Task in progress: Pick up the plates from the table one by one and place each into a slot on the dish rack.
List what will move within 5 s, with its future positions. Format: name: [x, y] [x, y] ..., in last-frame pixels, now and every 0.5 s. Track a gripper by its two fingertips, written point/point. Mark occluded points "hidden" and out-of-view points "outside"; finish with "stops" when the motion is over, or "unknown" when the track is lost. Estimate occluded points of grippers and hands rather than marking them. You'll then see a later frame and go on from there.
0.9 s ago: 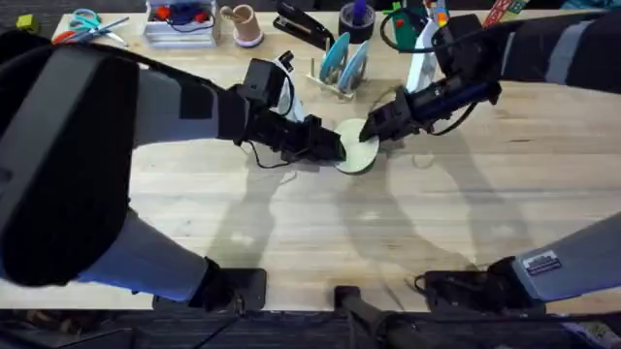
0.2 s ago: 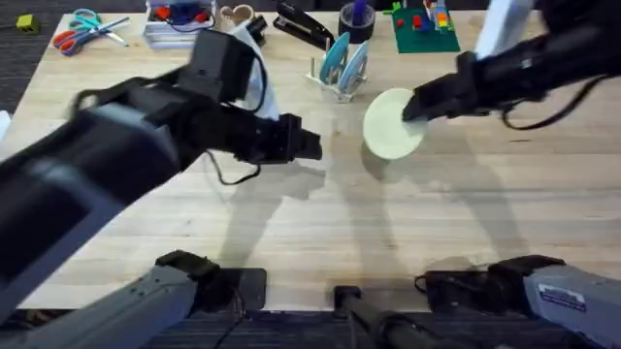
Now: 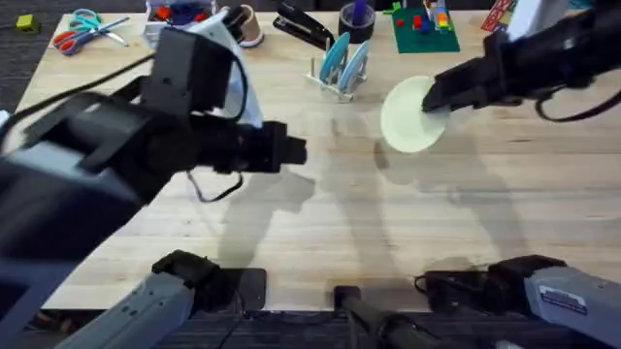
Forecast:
pale green plate: [414, 114] [457, 83] [467, 55] [429, 38] [392, 21] [386, 16] [377, 7] [365, 20] [357, 30] [352, 40] [349, 50]
robot's left gripper: [302, 154]/[302, 154] [254, 133]/[254, 133] [200, 109]/[260, 119] stops
robot's right gripper: [429, 107]/[429, 107] [475, 76]/[475, 76] [487, 47]/[487, 47] [433, 20]/[433, 20] [412, 8]/[412, 8] [408, 4]/[409, 4] outside [383, 8]/[383, 8] [374, 17]/[374, 17] [369, 25]/[369, 26] [364, 39]/[365, 39]

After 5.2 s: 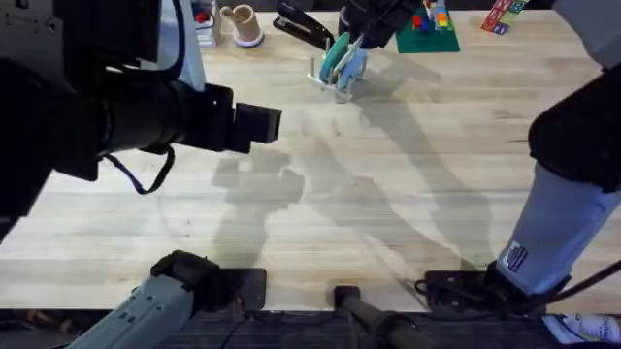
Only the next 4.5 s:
robot's right gripper: [364, 40]/[364, 40] [361, 49]/[361, 49] [360, 49]/[360, 49] [359, 48]/[361, 50] [353, 43]/[367, 53] [344, 36]/[372, 56] [358, 22]/[406, 47] [378, 49]/[439, 48] [385, 48]/[448, 29] [434, 82]/[507, 62]

